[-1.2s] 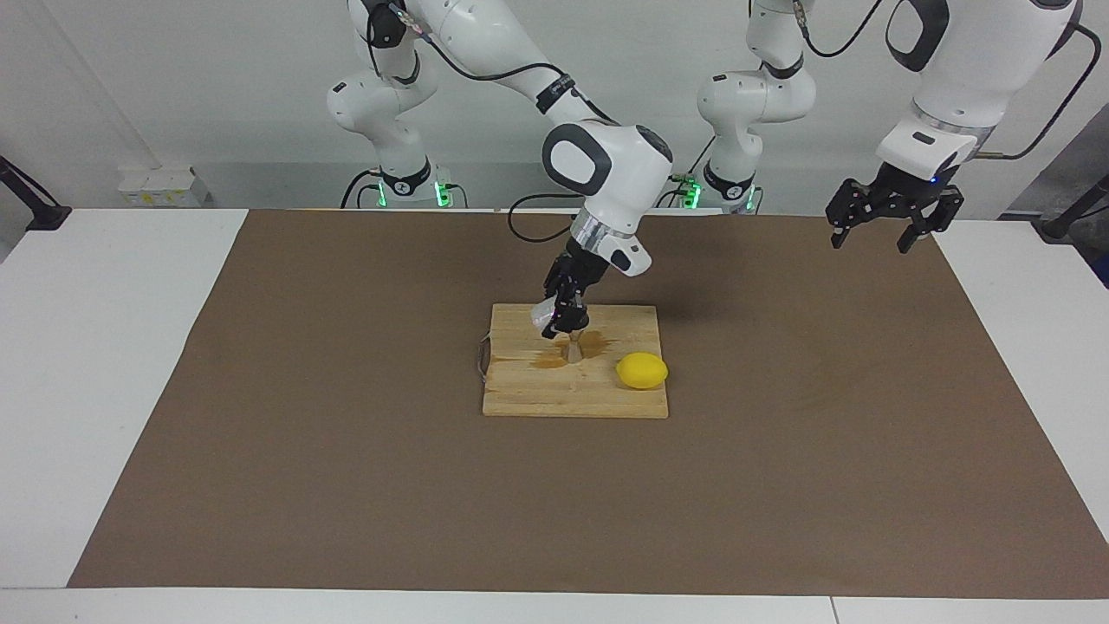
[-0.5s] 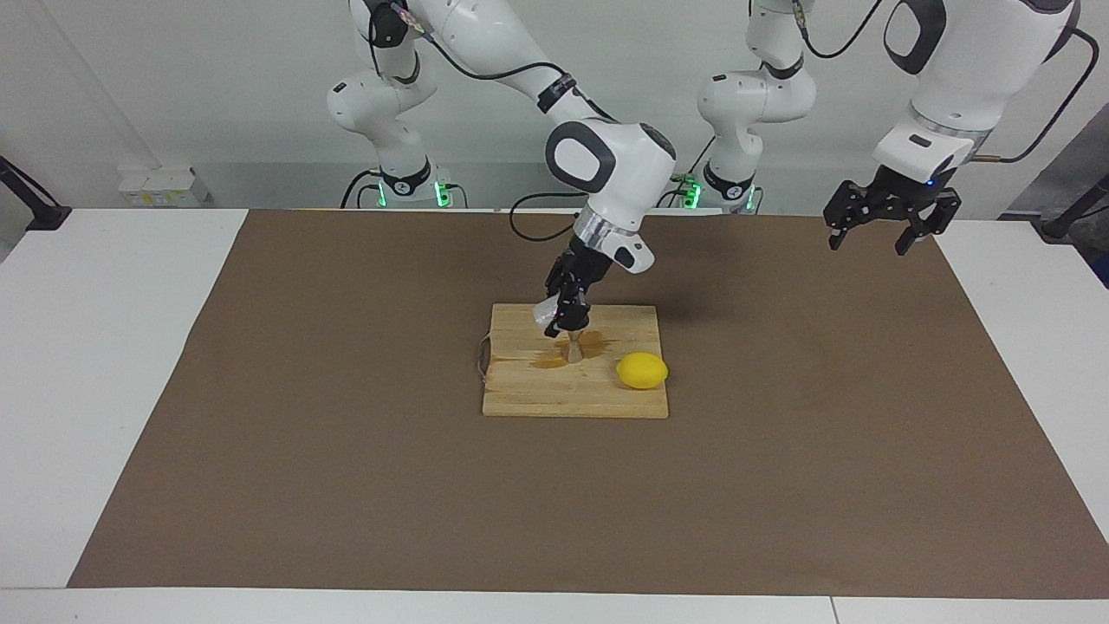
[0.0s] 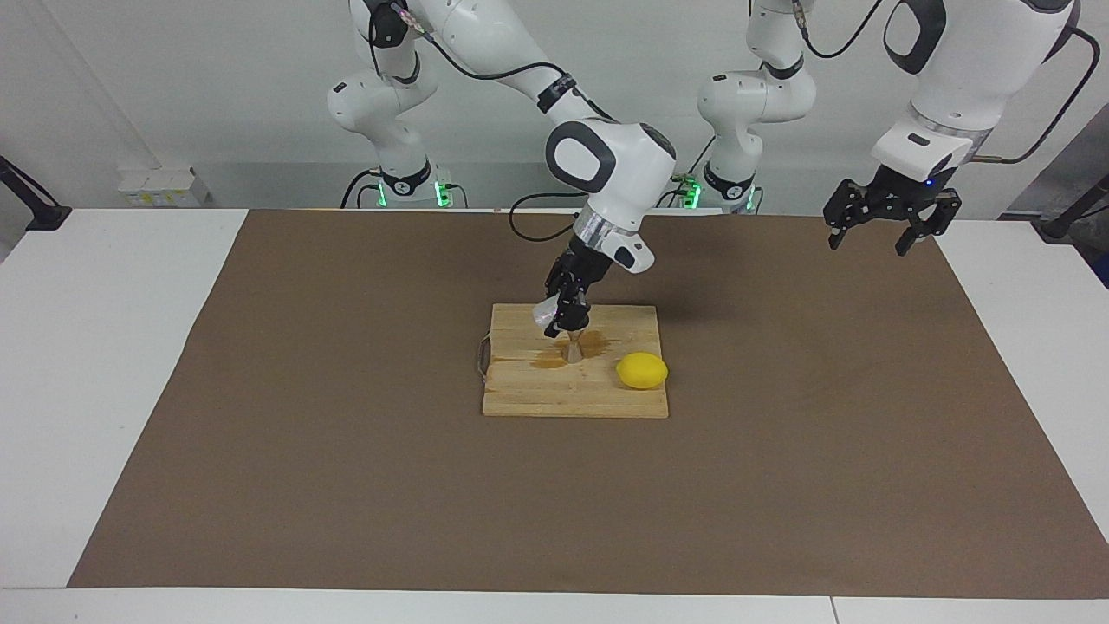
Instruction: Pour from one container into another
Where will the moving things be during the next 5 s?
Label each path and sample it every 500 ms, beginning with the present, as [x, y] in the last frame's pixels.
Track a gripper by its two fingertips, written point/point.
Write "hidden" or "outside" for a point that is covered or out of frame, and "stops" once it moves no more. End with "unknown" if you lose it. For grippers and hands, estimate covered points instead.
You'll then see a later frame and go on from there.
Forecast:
small clear cup: [551, 314] [553, 312] [554, 312] [551, 314] [548, 315] [546, 312] [541, 309] [506, 322] [470, 331] [443, 339] [403, 351]
robot's left gripper: [836, 244]/[899, 249] [837, 244]/[899, 249] [839, 243]/[902, 249] [844, 244]/[907, 251] [846, 244]/[910, 251] [848, 243]/[913, 250] stops
robot's right gripper: [549, 337]/[544, 319] [552, 336]/[546, 318] [553, 335]/[548, 317] [549, 337]/[545, 319] [546, 336]/[544, 317] [544, 333]/[544, 313] [532, 331]/[536, 310] [504, 347]/[510, 325] [462, 358]/[471, 333] [428, 371]/[437, 344] [399, 380]/[409, 353]

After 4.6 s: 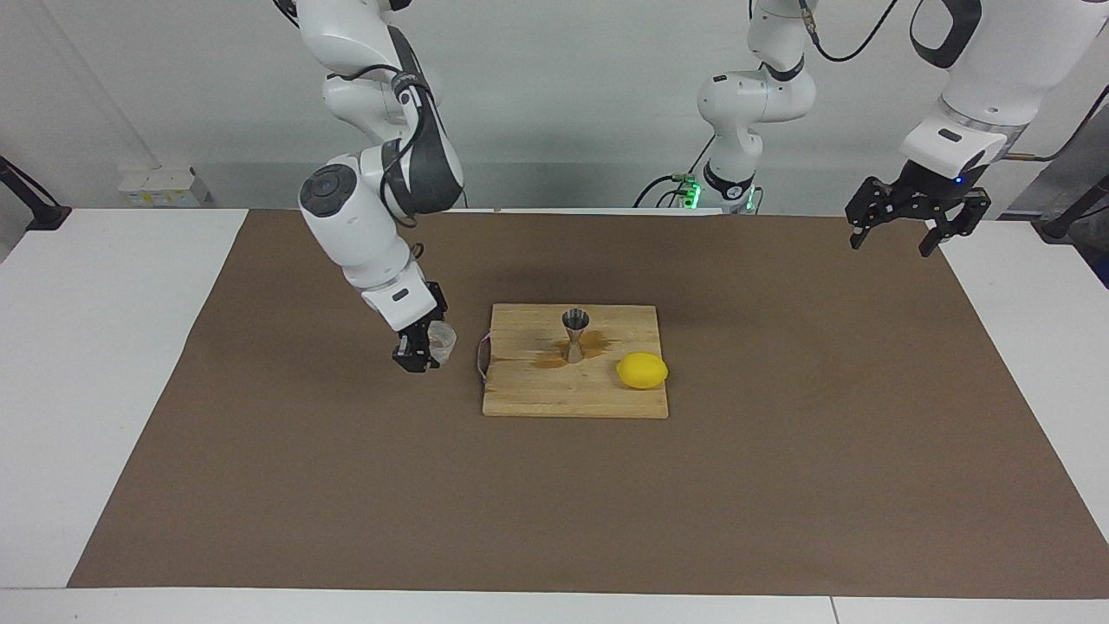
small clear cup: [437, 341] [392, 354] [374, 357] [362, 362] stops
robot's right gripper: [420, 374]/[430, 347] [393, 380]/[403, 353] [374, 382]/[383, 357] [372, 390]/[383, 362] [371, 391]/[385, 355] [378, 384]/[393, 344] [377, 365]/[396, 324] [359, 342]/[392, 302] [317, 316]/[370, 283] [266, 290]/[333, 276] [266, 249]/[328, 253]

